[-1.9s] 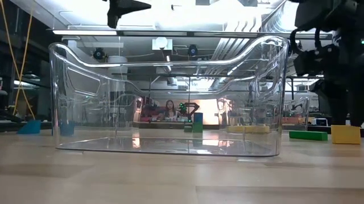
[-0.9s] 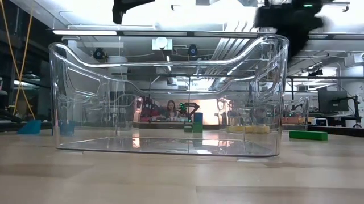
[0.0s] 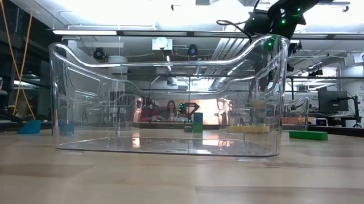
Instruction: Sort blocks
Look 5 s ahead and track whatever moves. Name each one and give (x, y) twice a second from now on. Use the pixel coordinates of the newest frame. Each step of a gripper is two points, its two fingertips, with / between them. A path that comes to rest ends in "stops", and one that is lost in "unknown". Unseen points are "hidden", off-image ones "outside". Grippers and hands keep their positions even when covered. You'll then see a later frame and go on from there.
yellow half-round block: (259, 104) (272, 114) (285, 123) (292, 129) stops
yellow rectangular block: hidden hidden hidden hidden hidden hidden hidden hidden (144, 35) (225, 83) (237, 119)
robot's left gripper: outside outside outside outside outside outside outside outside (151, 23)/(152, 20) (226, 63)/(229, 60) (227, 63)/(235, 59)
robot's right gripper: (256, 90)/(262, 91) (246, 81)/(256, 87) (243, 72)/(253, 80) (242, 72)/(252, 80) (242, 72)/(253, 80) (242, 72)/(253, 80) (242, 72)/(252, 80) (241, 55)/(250, 66) (251, 10)/(258, 27) (244, 16)/(252, 31) (243, 14)/(250, 29)

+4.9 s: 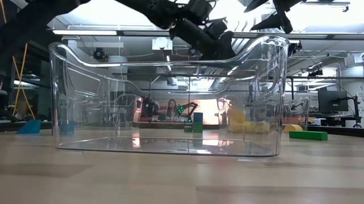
blue block: (66, 128) (66, 128) (66, 128) (66, 128) (66, 128) (66, 128) (69, 123) (81, 112) (95, 100) (91, 107) (87, 115)
robot's left gripper: (229, 66)/(237, 62) (191, 47)/(195, 36) (86, 90)/(70, 88) (82, 99)/(70, 97) (74, 117)/(53, 115) (69, 130)/(48, 129) (66, 130)/(60, 130) (130, 65)/(129, 66) (93, 90)/(100, 92) (98, 72)/(112, 69) (43, 97)/(58, 103)
robot's right gripper: (243, 14)/(250, 29) (243, 14)/(251, 29) (244, 18)/(252, 32) (242, 22)/(251, 36) (239, 27)/(248, 40) stops

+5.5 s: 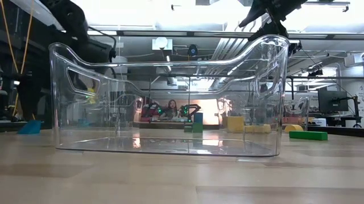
blue triangular block: (31, 127) (35, 127) (65, 107) (102, 81) (109, 100) (107, 124) stops
robot's left gripper: (26, 118)/(44, 124) (26, 131)/(47, 135) (44, 133)/(52, 133) (118, 58)/(123, 56) (110, 81)/(121, 79) (128, 26)/(133, 5) outside outside outside (24, 67)/(15, 62) (99, 66)/(103, 67)
robot's right gripper: (239, 27)/(247, 40) (240, 27)/(248, 40) (240, 28)/(248, 41) (240, 29)/(249, 42) (246, 37)/(256, 49) (246, 33)/(255, 47) (246, 32)/(255, 46) (247, 32)/(255, 46) (247, 33)/(255, 46) (246, 32)/(255, 46) (234, 19)/(242, 34)

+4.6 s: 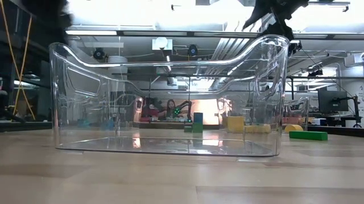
long flat blue block: hidden hidden hidden hidden hidden hidden (90, 60) (98, 72) (112, 107) (118, 126) (118, 126)
clear plastic bin: (169, 101) (169, 101) (169, 101) (169, 101) (169, 101) (169, 101) (205, 105) (229, 107) stops
robot's left gripper: (71, 51)/(69, 47) (98, 74)/(103, 75) (102, 72)/(112, 65) outside outside outside (78, 67)/(83, 64) (101, 63)/(104, 63) (112, 77)/(120, 73) (112, 11)/outside (115, 14)/outside
robot's right gripper: (243, 29)/(252, 43) (232, 21)/(241, 36) (225, 29)/(234, 44) (230, 35)/(239, 49) (230, 35)/(239, 49) (231, 35)/(239, 49) (226, 9)/(231, 27) outside/(236, 13) (225, 14)/(234, 32) (228, 85)/(229, 85) (223, 105)/(223, 106)

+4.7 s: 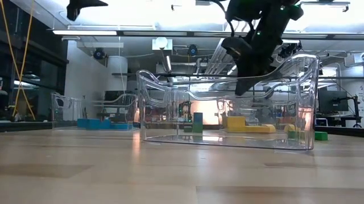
clear plastic bin: (229, 107) (226, 106) (224, 105) (222, 104) (224, 103) stops
robot's left gripper: (109, 7)/outside outside outside outside outside outside outside outside outside outside outside
robot's right gripper: (237, 96)/(237, 96) (216, 108)/(216, 108) (195, 95)/(195, 95) (187, 96)/(187, 96) (184, 79)/(184, 79) (309, 51)/(309, 51) outside outside outside outside (236, 46)/(242, 54)

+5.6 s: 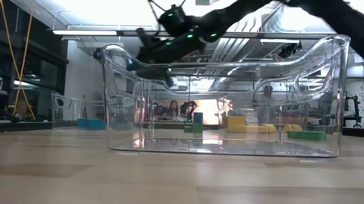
blue block: (131, 67) (118, 112) (115, 121) stops
blue cube: (198, 118) (198, 118) (198, 118) (198, 118) (198, 118) (193, 118) (167, 117) (140, 117) (119, 117) stops
robot's right gripper: (126, 71)/(131, 77) (107, 72)/(120, 86) (175, 82)/(190, 86) (191, 111)/(203, 112) (192, 116)/(203, 116) (195, 123)/(202, 122) (181, 97)/(186, 98) (127, 65)/(134, 72) (133, 49)/(144, 63) (178, 26)/(187, 36) (185, 32)/(194, 41)

